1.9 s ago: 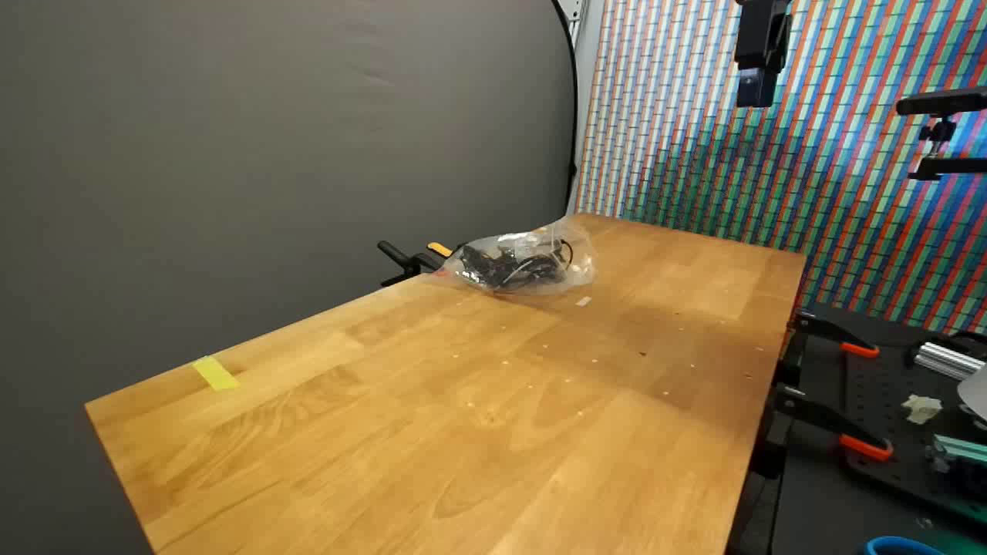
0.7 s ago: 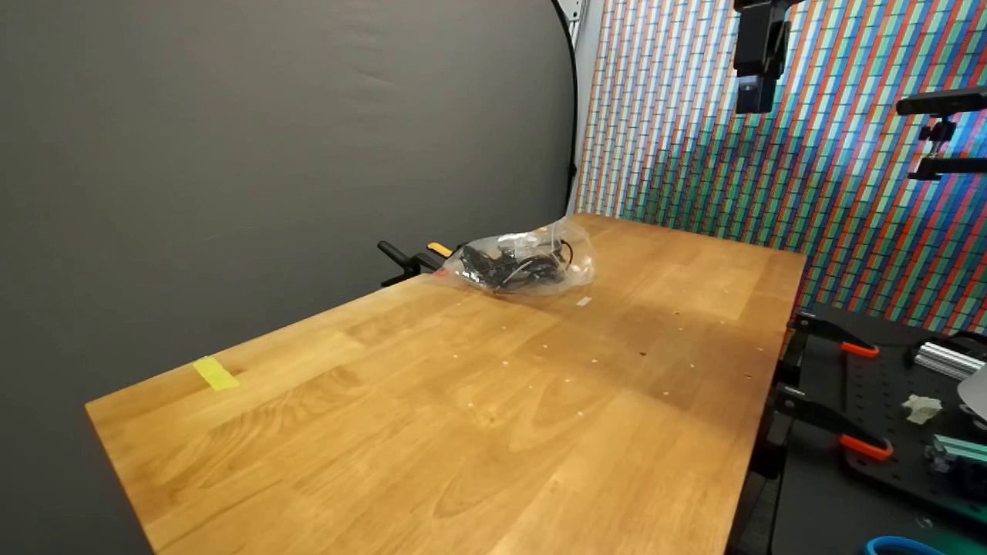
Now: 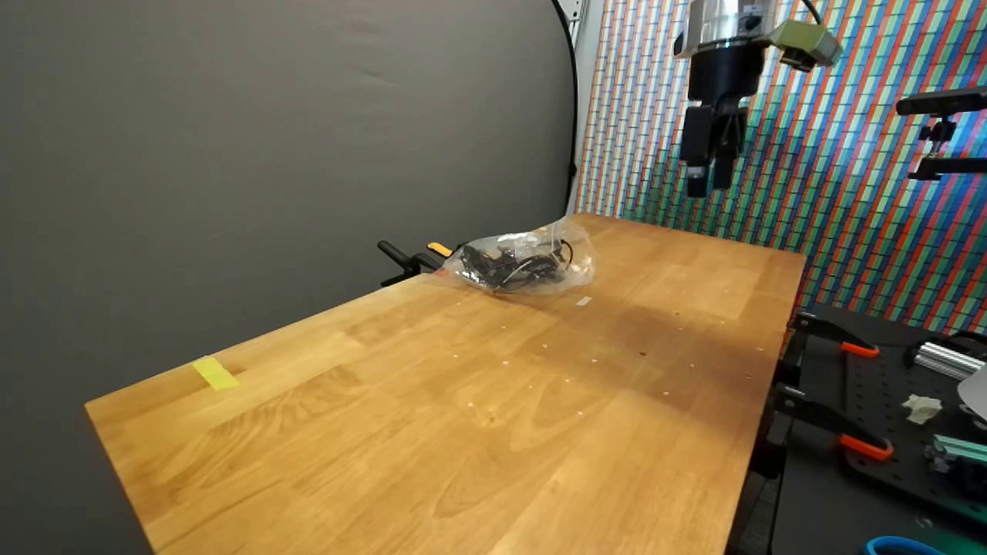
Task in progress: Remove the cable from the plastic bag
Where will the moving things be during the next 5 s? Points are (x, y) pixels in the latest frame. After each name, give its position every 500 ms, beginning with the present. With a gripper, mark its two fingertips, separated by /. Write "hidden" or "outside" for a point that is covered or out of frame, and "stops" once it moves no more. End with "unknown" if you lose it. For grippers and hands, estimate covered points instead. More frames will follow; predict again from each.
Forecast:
gripper: (719, 190)/(697, 199) (686, 227)/(656, 238) (657, 245)/(620, 253) (620, 247)/(580, 248) (590, 253)/(548, 248) (584, 263)/(541, 255) (576, 265)/(532, 254) (570, 277)/(523, 265) (574, 285)/(526, 274) (577, 288)/(531, 280) (561, 274)/(517, 264)

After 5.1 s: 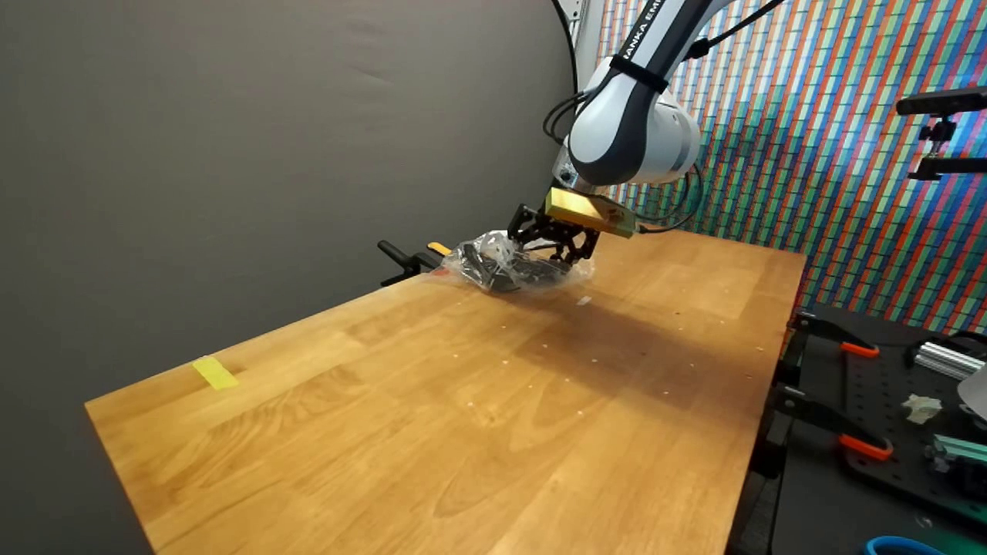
black cable harness: (514, 267) (514, 267) (514, 268) (513, 268) (512, 266) (521, 265) (537, 262) (580, 252) (634, 259) (626, 256) (615, 253)
gripper: (560, 272)/(516, 262) (556, 266)/(513, 255) (551, 271)/(508, 260) (538, 274)/(499, 264) (517, 271)/(502, 267) (531, 271)/(529, 271) (585, 246)/(583, 246) (643, 198)/(641, 199) (702, 150)/(700, 152) (704, 143)/(702, 144) (666, 141)/(664, 141)

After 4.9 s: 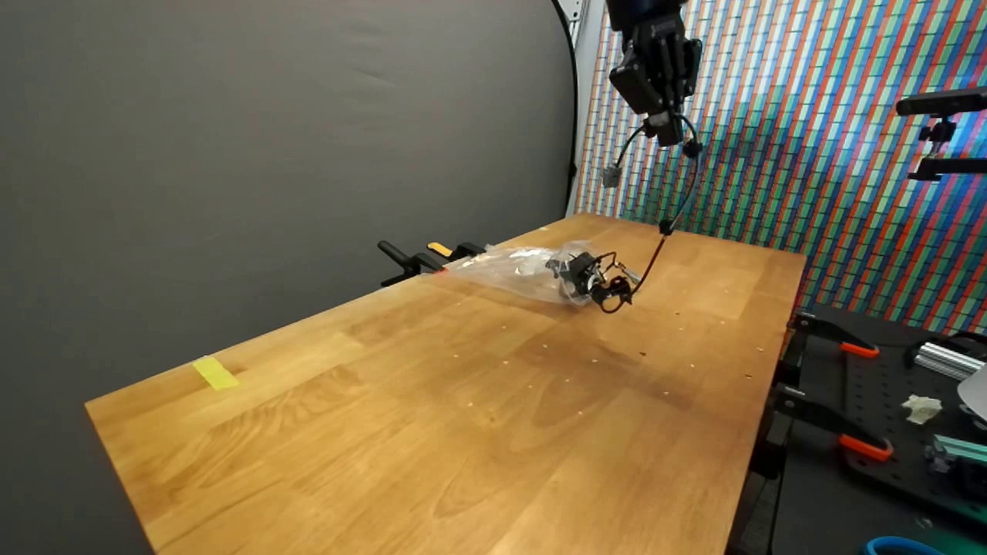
black cable harness: (618, 253) (592, 251) (557, 298) (542, 313) (548, 323) stops
gripper: (671, 143)/(669, 144) (635, 117)/(633, 117) (553, 241)/(551, 241) (492, 315)/(489, 315) (486, 315)/(465, 322) (517, 254)/(467, 266) (572, 230)/(535, 249) (601, 250)/(584, 270) (605, 264)/(590, 279) (606, 289)/(593, 306) (591, 300)/(579, 323)

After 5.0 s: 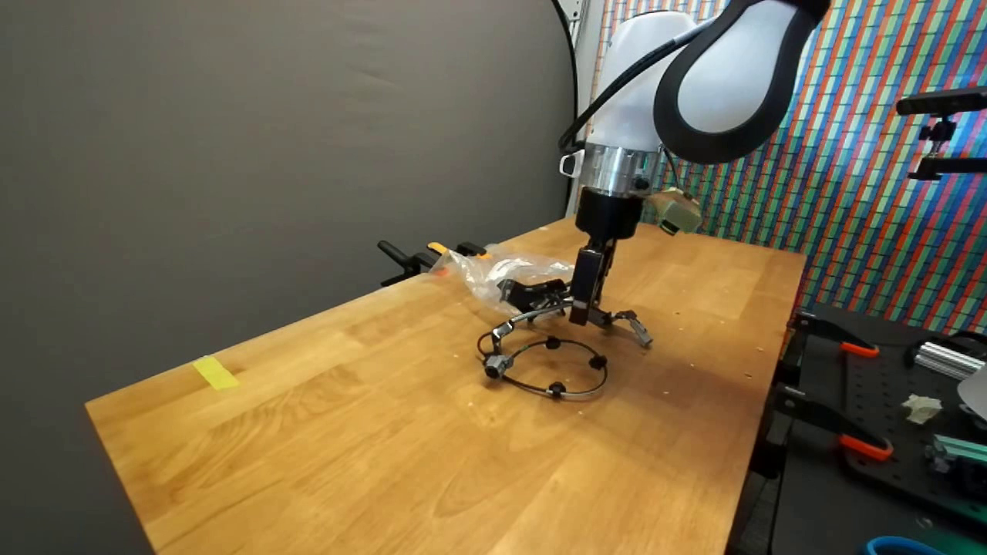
black cable harness: (554, 327) (554, 325) (560, 322) (593, 310) (626, 298) (639, 284) (632, 280) stops
clear plastic bag: (510, 281) (510, 280) (512, 279) (520, 280) (529, 280) stops
gripper: (591, 300)/(579, 323) (581, 295)/(570, 314) (574, 304)/(570, 310) (587, 287)/(586, 289) (634, 249)/(633, 251) (660, 220)/(659, 221) (638, 221)/(636, 222) (637, 230)/(635, 230) (643, 206)/(641, 206) (647, 219)/(622, 221) (649, 226)/(602, 233)

